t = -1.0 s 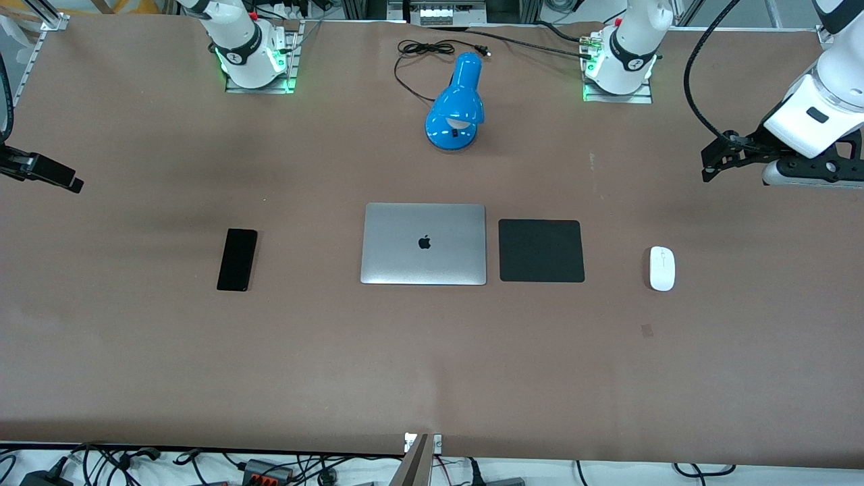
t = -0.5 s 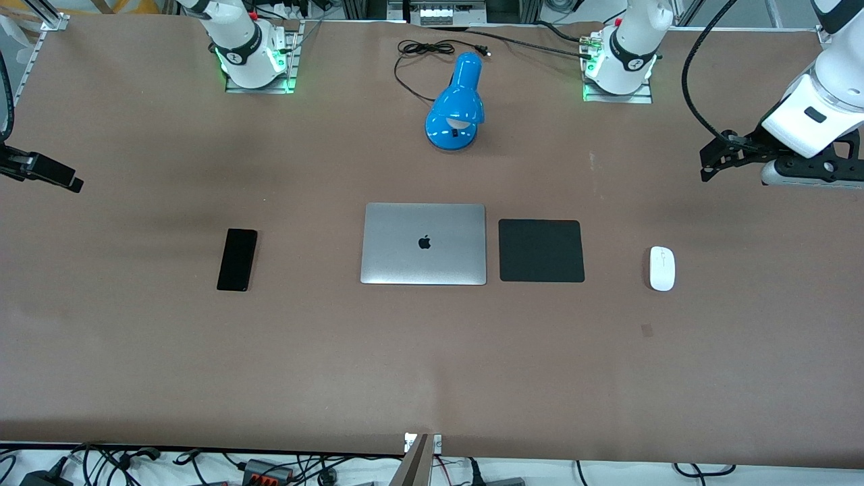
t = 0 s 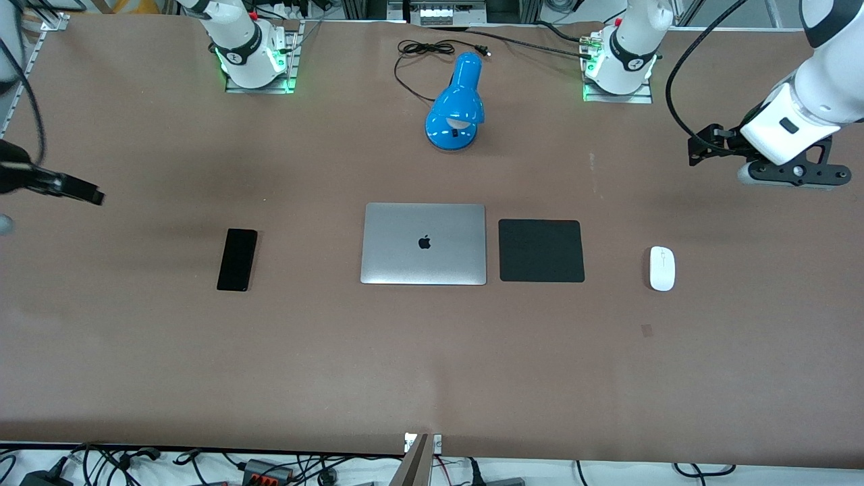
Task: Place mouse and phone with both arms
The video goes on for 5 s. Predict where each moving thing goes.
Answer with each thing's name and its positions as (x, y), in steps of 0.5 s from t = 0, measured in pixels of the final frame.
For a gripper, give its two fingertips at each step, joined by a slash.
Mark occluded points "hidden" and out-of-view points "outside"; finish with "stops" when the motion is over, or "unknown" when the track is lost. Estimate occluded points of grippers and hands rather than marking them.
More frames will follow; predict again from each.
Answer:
black phone: (238, 259) (238, 259) (238, 259) (238, 259) (238, 259) (242, 261) (312, 266) stops
white computer mouse: (661, 267) (661, 267) (661, 267) (661, 267) (662, 268) (663, 273) (608, 257) (561, 258) (543, 256) stops
robot's left gripper: (692, 162)/(744, 166) (685, 182)/(733, 188) (673, 250)/(713, 259) (650, 265)/(686, 273) (644, 268)/(675, 275) (652, 274)/(676, 280) (592, 256)/(618, 258) (534, 262)/(556, 261) (532, 260)/(554, 258) (527, 258)/(557, 256) (550, 263)/(590, 264)
robot's right gripper: (54, 191)/(102, 200) (181, 255)/(220, 262) (217, 257)/(251, 264) (221, 253)/(254, 259) (223, 252)/(256, 259) (228, 255)/(255, 260) (303, 260)/(332, 261) (304, 264)/(332, 263) (292, 281)/(328, 286) (139, 271)/(175, 289) (95, 179)/(133, 197)

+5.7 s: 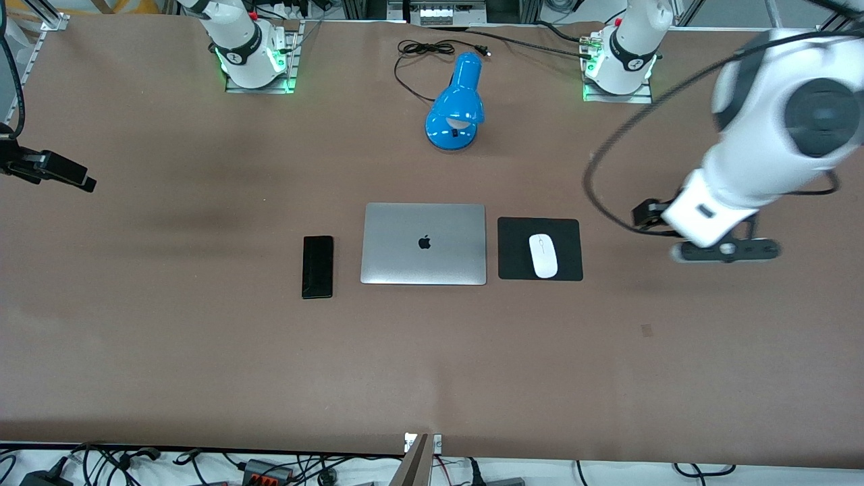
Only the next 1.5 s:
robot's left gripper: (645, 226)/(697, 224) (714, 216)/(764, 212) (726, 163)/(779, 167) (726, 166)/(781, 169)

